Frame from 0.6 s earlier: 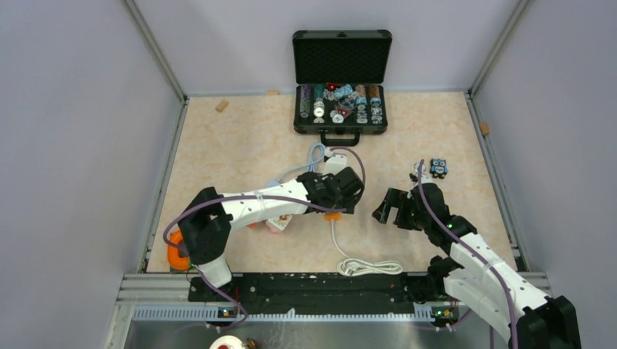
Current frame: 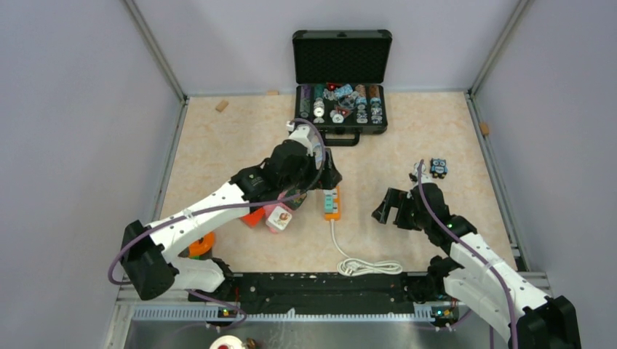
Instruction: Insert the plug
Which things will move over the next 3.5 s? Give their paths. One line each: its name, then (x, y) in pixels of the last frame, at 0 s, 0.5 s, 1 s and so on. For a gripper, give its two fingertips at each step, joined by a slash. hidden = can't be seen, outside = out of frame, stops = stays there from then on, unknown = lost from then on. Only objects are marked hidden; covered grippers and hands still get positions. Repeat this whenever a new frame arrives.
robot's left gripper: (314, 176)/(341, 177) (259, 158)/(285, 153) (221, 154)/(249, 147) (209, 167)/(236, 160) (203, 169)/(228, 161) (206, 169)/(232, 163) stops
robot's right gripper: (374, 214)/(397, 218) (375, 203)/(400, 206) (391, 171)/(418, 176) (410, 169)/(438, 175) (420, 168)/(449, 174) (415, 167)/(443, 170) stops

